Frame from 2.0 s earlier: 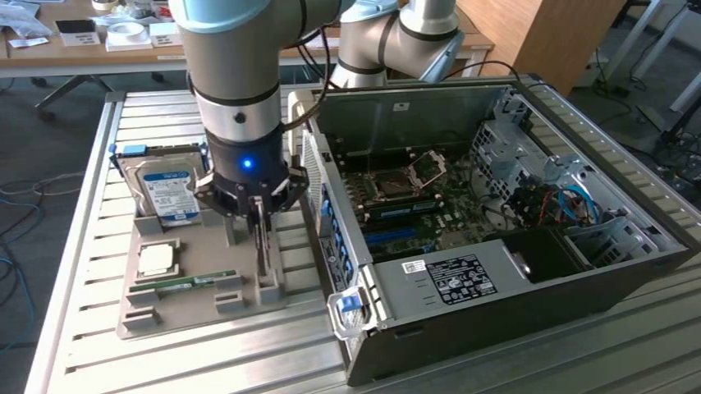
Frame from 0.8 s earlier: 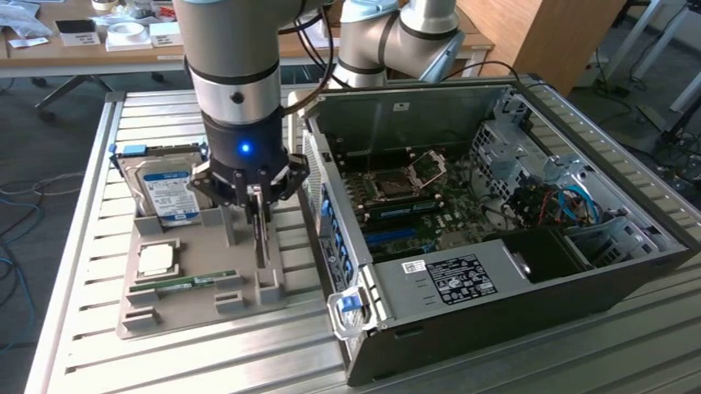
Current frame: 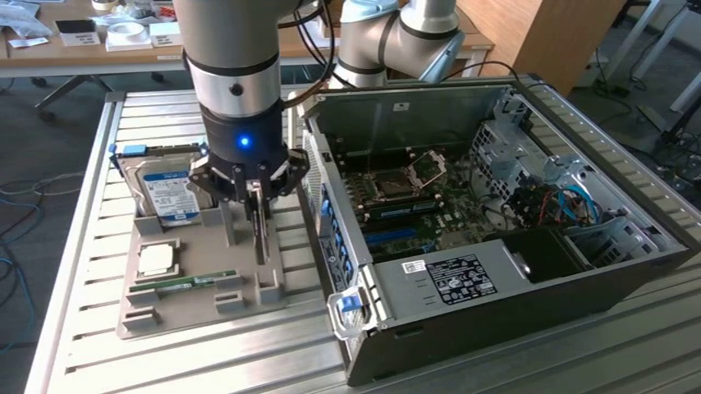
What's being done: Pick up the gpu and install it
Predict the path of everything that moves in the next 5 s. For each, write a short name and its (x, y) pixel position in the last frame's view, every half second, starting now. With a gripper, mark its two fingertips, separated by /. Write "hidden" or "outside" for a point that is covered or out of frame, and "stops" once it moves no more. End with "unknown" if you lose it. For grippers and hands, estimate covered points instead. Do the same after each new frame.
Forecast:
graphics card: (259, 225) (259, 225) (258, 221) (257, 217) (256, 212) (256, 207) (255, 202) (255, 197) (254, 191) (254, 186) (253, 179)
gripper: (266, 215)/(253, 216) (266, 214)/(253, 216) (266, 211)/(252, 213) (266, 207)/(252, 209) (265, 203)/(251, 205) (265, 199)/(250, 200) (264, 193)/(250, 194) (263, 186)/(249, 188) (263, 182)/(248, 184) (262, 179)/(247, 180) (262, 173)/(247, 175)

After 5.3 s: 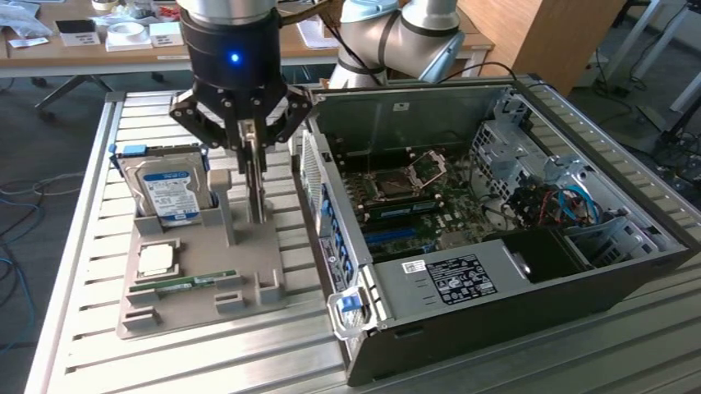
graphics card: (253, 175) (252, 167) (252, 159) (251, 152) (250, 146) (250, 146) (250, 145) (255, 144) (262, 144) (274, 144) (289, 142)
gripper: (261, 169)/(246, 171) (260, 161)/(245, 162) (260, 154)/(244, 155) (259, 147)/(243, 148) (258, 142)/(242, 143) (258, 141)/(242, 143) (258, 141)/(242, 143) (261, 141)/(244, 142) (268, 140)/(252, 142) (279, 139)/(263, 140) (293, 137)/(277, 139)

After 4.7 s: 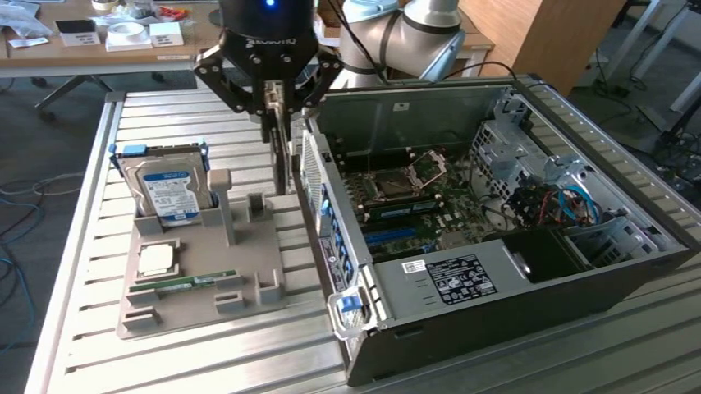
graphics card: (279, 142) (295, 141) (310, 140) (325, 139) (341, 137) (358, 135) (374, 133) (390, 131) (404, 129) (419, 127) (434, 125)
gripper: (284, 138)/(268, 140) (298, 137)/(283, 138) (313, 135)/(298, 136) (328, 133)/(313, 134) (343, 131)/(328, 132) (358, 129)/(343, 131) (373, 127)/(359, 128) (390, 125)/(376, 126) (407, 123)/(393, 124) (422, 121)/(409, 122) (437, 120)/(424, 121)

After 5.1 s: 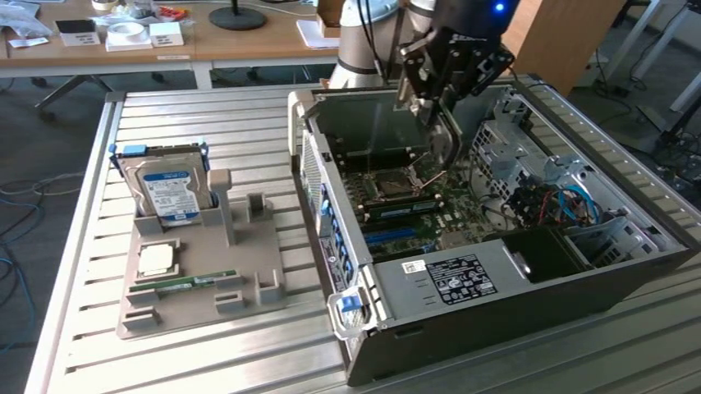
graphics card: (437, 125) (448, 123) (459, 122) (470, 121) (477, 120) (482, 119) (488, 118) (494, 117) (498, 116) (503, 115) (507, 115)
gripper: (440, 119)/(427, 120) (454, 118)/(441, 119) (465, 116)/(453, 117) (475, 115)/(463, 116) (477, 115)/(465, 116) (481, 115)/(469, 116) (489, 114)/(478, 115) (501, 113)/(489, 114) (516, 112)/(506, 113) stops

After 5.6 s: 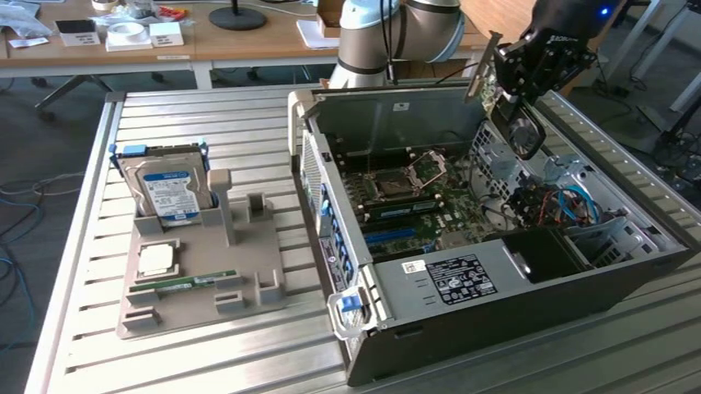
graphics card: (513, 114) (512, 114) (510, 114) (508, 114) (505, 114) (503, 114) (500, 115) (498, 115) (496, 116) stops
gripper: (518, 112)/(508, 113) (518, 112)/(507, 113) (517, 112)/(507, 113) (515, 112)/(506, 114) (513, 112)/(505, 115) (512, 112)/(505, 116) (510, 113)/(504, 117) (509, 114)/(503, 119) stops

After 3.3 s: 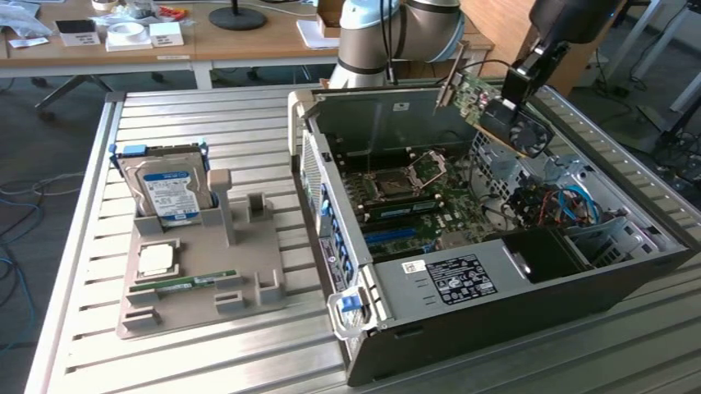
graphics card: (498, 115) (497, 116) (495, 117) (494, 118) (492, 119) (491, 119) (491, 120) (490, 121) stops

